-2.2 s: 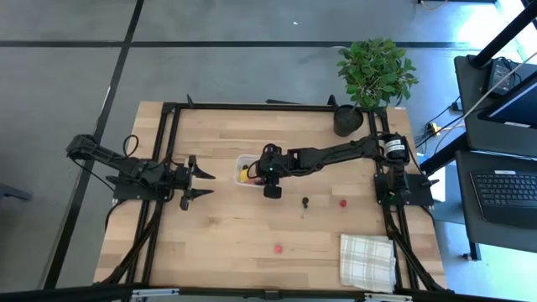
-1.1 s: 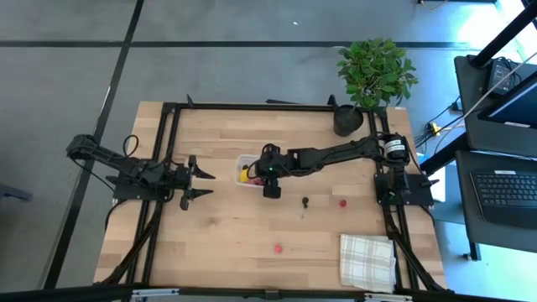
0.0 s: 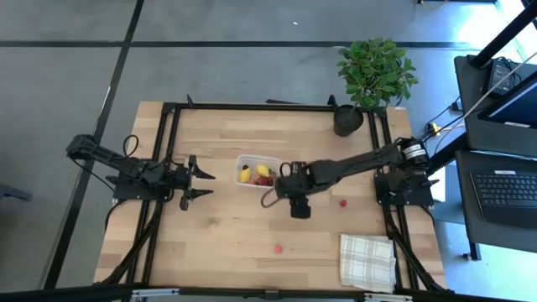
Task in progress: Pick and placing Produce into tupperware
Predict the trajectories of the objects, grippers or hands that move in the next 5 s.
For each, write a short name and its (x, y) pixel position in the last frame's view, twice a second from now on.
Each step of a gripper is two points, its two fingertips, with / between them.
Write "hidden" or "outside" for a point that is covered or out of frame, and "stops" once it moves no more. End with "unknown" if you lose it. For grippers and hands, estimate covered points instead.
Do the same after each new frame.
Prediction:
robot's right gripper: (292, 199)/(292, 188) (305, 207)/(305, 196) (305, 207)/(304, 196) (305, 207)/(305, 196) (307, 210)/(306, 199) (307, 207)/(305, 196) (311, 206)/(306, 195) (310, 205)/(303, 196) (309, 204)/(302, 195) (308, 207)/(301, 198) (312, 208)/(306, 199)

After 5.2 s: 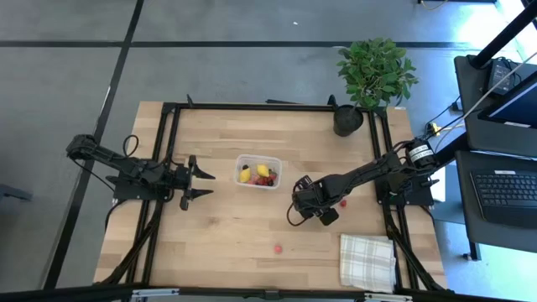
robot's right gripper: (312, 208)/(306, 199) (310, 208)/(304, 199) (308, 207)/(302, 198) (307, 207)/(301, 199) (307, 206)/(303, 201) (299, 206)/(296, 200) (273, 189)/(271, 182) (256, 174)/(255, 166) (250, 176)/(248, 169) stops

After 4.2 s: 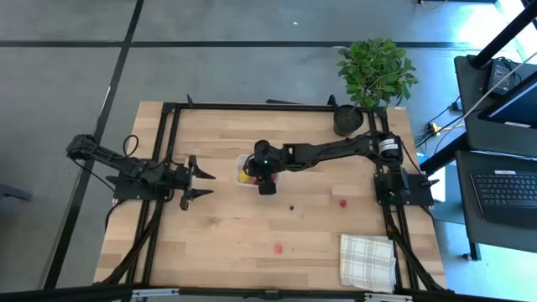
robot's right gripper: (250, 175)/(250, 168) (252, 175)/(251, 169) (251, 175)/(251, 169) (251, 175)/(250, 168) (251, 177)/(250, 167) (249, 176)/(248, 165) (246, 181)/(244, 169) (263, 195)/(260, 184) (282, 197)/(281, 185) (293, 208)/(292, 197) (288, 213)/(287, 202)

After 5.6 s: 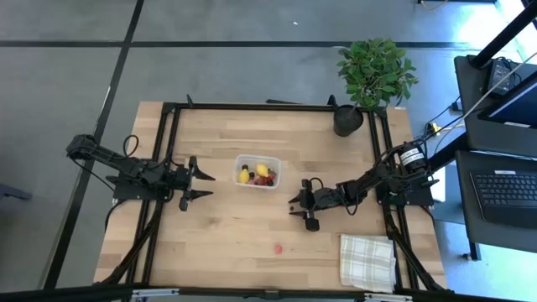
blueberry: (292, 208) (291, 207) (290, 207) (288, 199) (280, 181) (274, 157) hidden hidden hidden hidden hidden
robot's right gripper: (290, 214)/(289, 204) (290, 211)/(289, 206) (290, 211)/(289, 207) (285, 203)/(285, 199) (277, 185)/(277, 181) (271, 157)/(271, 153) (266, 150)/(266, 146) (259, 164)/(259, 160) (265, 176)/(265, 172) stops

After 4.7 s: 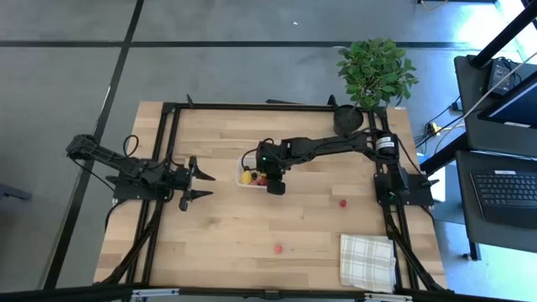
robot's right gripper: (267, 179)/(267, 175) (267, 179)/(267, 174) (267, 179)/(267, 174) (265, 180)/(265, 172) (262, 179)/(262, 170) (272, 196)/(270, 186) (281, 226)/(278, 216) (289, 237)/(286, 227) (292, 243)/(288, 233) (293, 247)/(285, 229) (279, 253)/(272, 235)

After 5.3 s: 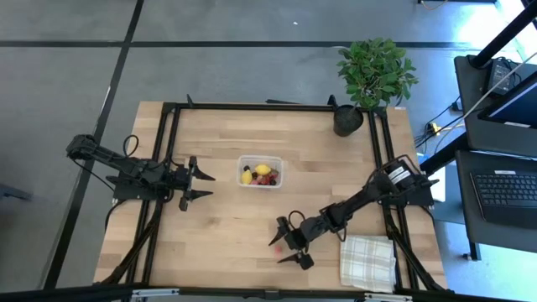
pink raspberry: (278, 249) (278, 249) (278, 248) (276, 246) (273, 233) (269, 215) hidden hidden hidden hidden hidden
robot's right gripper: (277, 263)/(269, 246) (280, 261)/(272, 245) (277, 256)/(272, 246) (276, 253)/(272, 245) (270, 244)/(267, 236) (264, 203)/(263, 193) (257, 165)/(258, 156) (258, 176)/(258, 168) (260, 179)/(260, 172) stops

